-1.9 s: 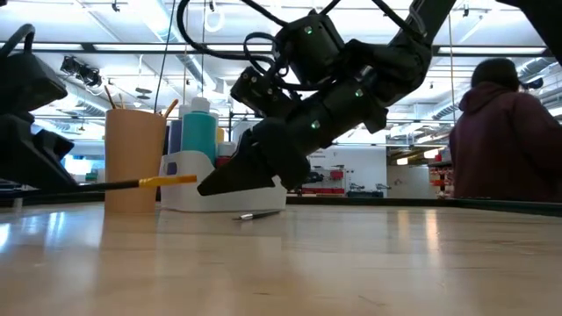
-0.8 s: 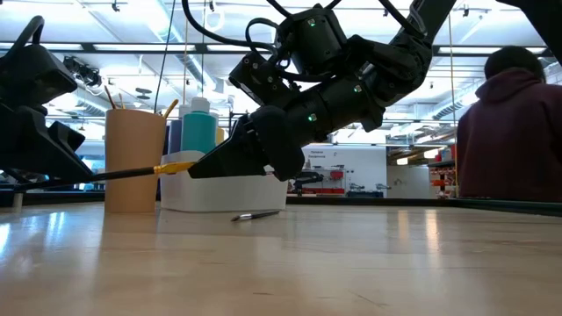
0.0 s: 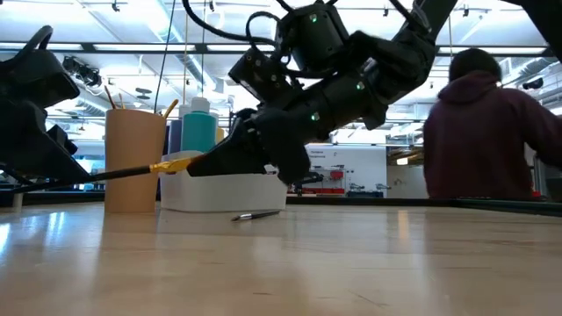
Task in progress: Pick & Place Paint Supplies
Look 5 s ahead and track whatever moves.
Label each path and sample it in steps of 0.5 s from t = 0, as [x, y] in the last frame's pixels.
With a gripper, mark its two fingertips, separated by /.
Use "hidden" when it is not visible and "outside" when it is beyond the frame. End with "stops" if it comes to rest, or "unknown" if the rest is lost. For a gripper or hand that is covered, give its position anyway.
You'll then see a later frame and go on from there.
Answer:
large black paintbrush with gold ferrule: [105, 176] [132, 148] [151, 122] [161, 140] [154, 126] [158, 120] [163, 96] [158, 39] [153, 50] [147, 97] [146, 108]
robot's left gripper: [85, 182]/[80, 179] [134, 65]/[119, 45] [206, 64]/[200, 47] [225, 116]/[222, 111] [224, 118]/[219, 116] [216, 121]/[215, 121] [221, 116]/[221, 116] [225, 38]/[225, 37] outside [172, 58]/[175, 57] [174, 75]/[178, 74]
robot's right gripper: [191, 169]/[191, 168] [224, 130]/[224, 130] [233, 108]/[233, 108] [241, 120]/[241, 120] [233, 110]/[233, 110] [232, 109]/[232, 109] [241, 105]/[240, 104] [291, 70]/[288, 70] [295, 73]/[292, 74] [292, 70]/[290, 71] [291, 69]/[289, 70]

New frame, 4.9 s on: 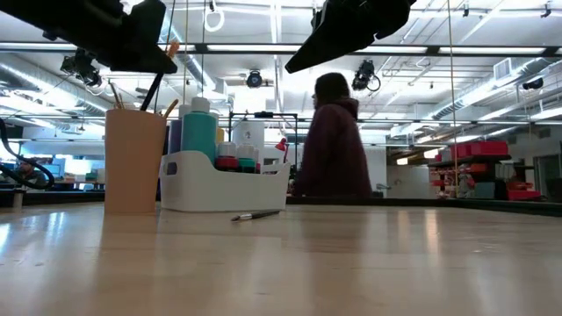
large black paintbrush with gold ferrule: [146, 105] [145, 118] [148, 140] [147, 144] stops
robot's left gripper: [173, 70]/[176, 69] [177, 91]/[181, 90] [179, 96]/[186, 96] [201, 60]/[207, 58] [203, 35]/[209, 32] [201, 26]/[207, 22] [201, 24]/[207, 20] [205, 26]/[209, 22] stops
robot's right gripper: [291, 69]/[289, 70] [291, 69]/[289, 71] [292, 66]/[289, 69] [258, 105]/[250, 105] [236, 219]/[228, 205] [234, 224]/[228, 215] [235, 224]/[234, 222] [222, 172]/[222, 172] [253, 165]/[248, 162] [246, 222]/[230, 205] [253, 216]/[234, 203]

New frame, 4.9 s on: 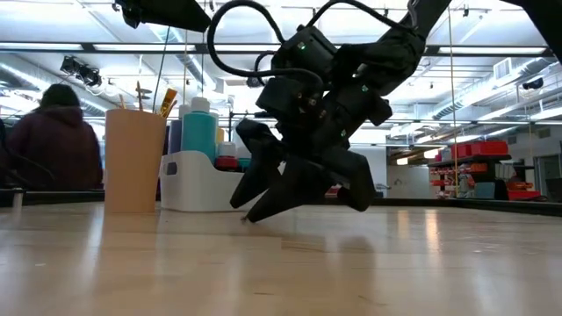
small black paintbrush with silver ferrule: [248, 216] [247, 216] [246, 215] [236, 214] [218, 212] [212, 211] [212, 211] [212, 211] [217, 214] [223, 210] [231, 169]
robot's left gripper: [207, 29]/[210, 24] [207, 28]/[210, 24] [207, 28]/[210, 24] [207, 29]/[210, 24] [207, 29]/[210, 24] [207, 29]/[209, 24] [207, 29]/[209, 24] [207, 29]/[209, 24] [207, 29]/[209, 24] [207, 29]/[209, 23] [202, 28]/[198, 20]
robot's right gripper: [252, 217]/[235, 205] [248, 211]/[233, 200] [217, 176]/[211, 170] [244, 208]/[237, 201] [257, 218]/[251, 214] [217, 190]/[220, 188] [209, 208]/[214, 204] [219, 219]/[219, 219] [225, 231]/[226, 230] [230, 219]/[231, 219] [233, 193]/[233, 193]

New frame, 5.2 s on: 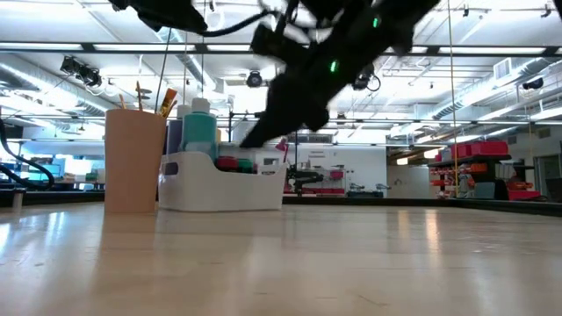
small black paintbrush with silver ferrule: [235, 145] [305, 32] [328, 2] [317, 2] [314, 2] [313, 2] [311, 2] [263, 22] [183, 22] [129, 81] [131, 125]
robot's left gripper: [205, 30]/[201, 24] [211, 32]/[212, 29] outside outside outside outside outside outside outside [125, 25]/[125, 25] [132, 78]/[132, 77]
robot's right gripper: [245, 150]/[245, 149] [308, 36]/[308, 36] outside outside outside outside outside outside outside outside outside

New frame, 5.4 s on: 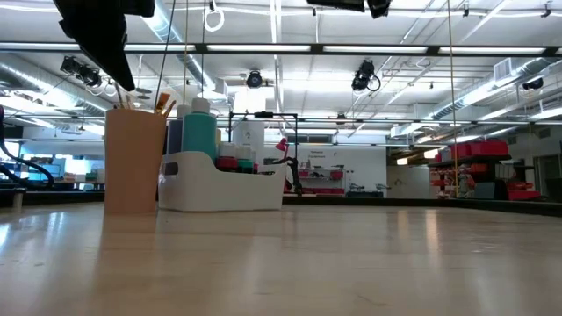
robot's left gripper: [132, 90]/[132, 89] [169, 1]/outside [153, 19]/[153, 18] [129, 3]/[129, 2] [132, 33]/[131, 32] [135, 51]/[135, 50] [136, 60]/[136, 59] [132, 57]/[131, 57] [130, 57]/[128, 57] [134, 60]/[131, 59] [134, 60]/[131, 59]
robot's right gripper: outside outside outside outside/[426, 4] [455, 14]/[445, 23] [448, 45]/[441, 52] [439, 62]/[434, 68] [437, 90]/[432, 93] stops

